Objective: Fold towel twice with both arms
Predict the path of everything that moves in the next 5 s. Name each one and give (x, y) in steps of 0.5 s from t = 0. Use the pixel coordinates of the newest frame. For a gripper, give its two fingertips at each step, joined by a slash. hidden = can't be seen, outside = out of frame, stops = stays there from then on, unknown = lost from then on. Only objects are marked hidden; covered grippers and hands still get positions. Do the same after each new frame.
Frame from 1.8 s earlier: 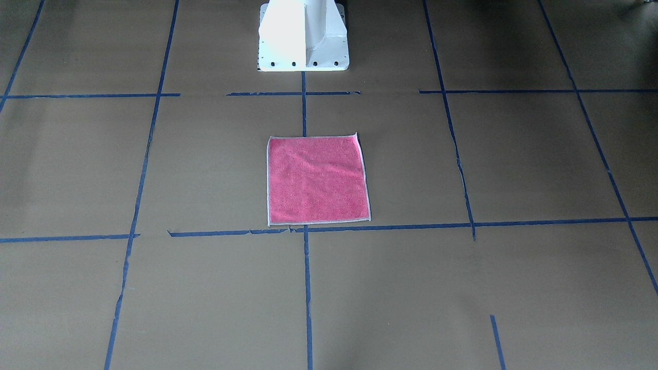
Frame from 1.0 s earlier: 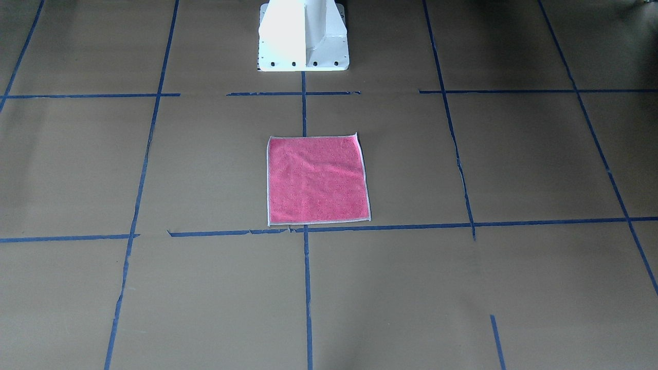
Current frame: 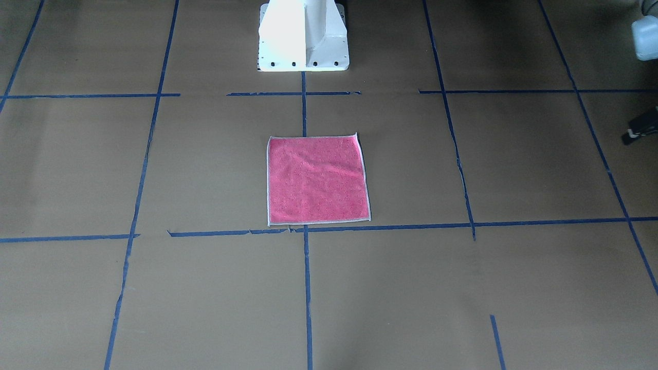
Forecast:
robot's left gripper: outside/(629, 143) (551, 144)/(514, 145) (440, 134)/(405, 140) (384, 130)/(355, 139) (365, 140)/(342, 148) (362, 141)/(343, 147) (356, 144)/(351, 146) (353, 143)/(353, 144) stops
robot's right gripper: outside outside outside (39, 176)/(1, 179) (94, 179)/(58, 178) (111, 176)/(75, 175) (119, 174)/(83, 173) (161, 169)/(126, 166) (229, 157)/(195, 152) (269, 147)/(237, 143) (280, 148)/(250, 143)

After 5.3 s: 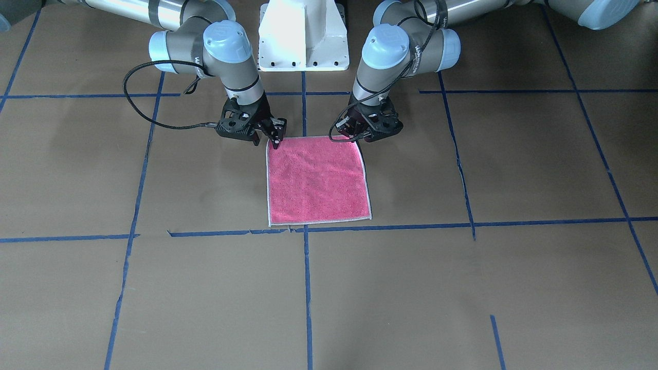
pink and gray towel: (318, 180) (318, 180) (318, 180) (318, 182) (318, 184) (318, 191) (319, 200) stops
robot's left gripper: (351, 142)/(350, 142) (351, 142)/(350, 143) (351, 142)/(350, 143) (351, 144)/(351, 144) (356, 155)/(356, 155) (357, 165)/(357, 165) (362, 181)/(362, 181) (364, 204)/(364, 204) (379, 218)/(359, 229) (386, 207)/(356, 222) (374, 180)/(349, 194)
robot's right gripper: (278, 148)/(255, 144) (273, 147)/(263, 146) (274, 146)/(266, 144) (271, 144)/(270, 144) (265, 152)/(265, 152) (265, 165)/(265, 165) (268, 187)/(268, 187) (272, 206)/(271, 206) (276, 233)/(261, 227) (267, 254)/(234, 239) (238, 259)/(202, 243)

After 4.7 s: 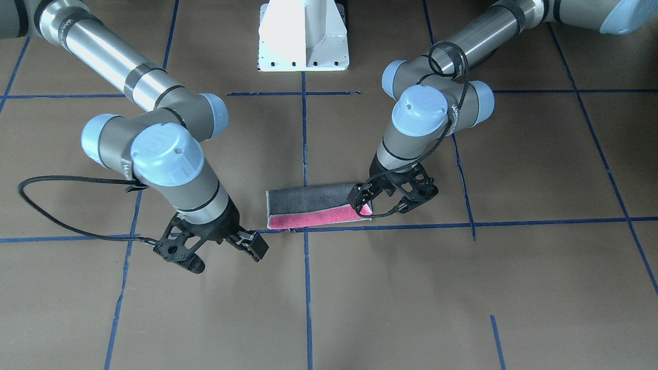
pink and gray towel: (319, 206) (319, 206) (319, 206) (319, 206) (319, 206) (318, 206) (315, 210) (308, 215) (294, 217) (283, 217) (280, 216)
robot's left gripper: (385, 197)/(356, 212) (367, 177)/(346, 190) (364, 180)/(348, 190) (368, 187)/(356, 196) (368, 190)/(359, 197) (359, 193)/(358, 193) (353, 197)/(353, 197) (330, 196)/(329, 196) (283, 201)/(282, 201) (253, 211)/(250, 213) (256, 204)/(228, 216)
robot's right gripper: (260, 257)/(226, 241) (225, 255)/(188, 240) (195, 246)/(155, 233) (178, 241)/(138, 229) (171, 238)/(132, 226) (168, 238)/(128, 226) (151, 236)/(110, 225) (113, 226)/(73, 218) (92, 212)/(53, 205) (69, 195)/(29, 191) (52, 190)/(11, 187)

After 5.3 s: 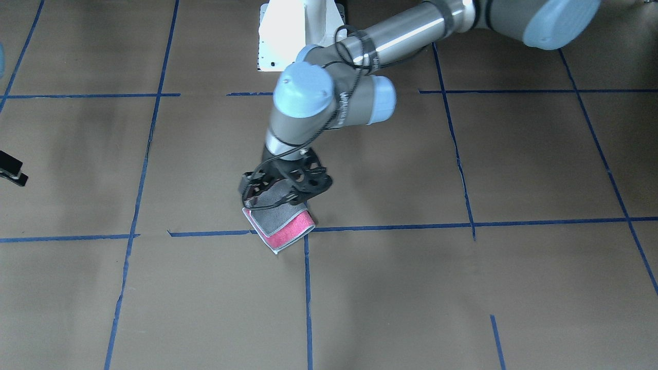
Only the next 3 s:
robot's left gripper: (287, 188)/(252, 203) (399, 154)/(363, 164) (549, 138)/(513, 142) outside/(644, 128) outside outside outside
robot's right gripper: (30, 184)/outside outside outside outside outside outside outside

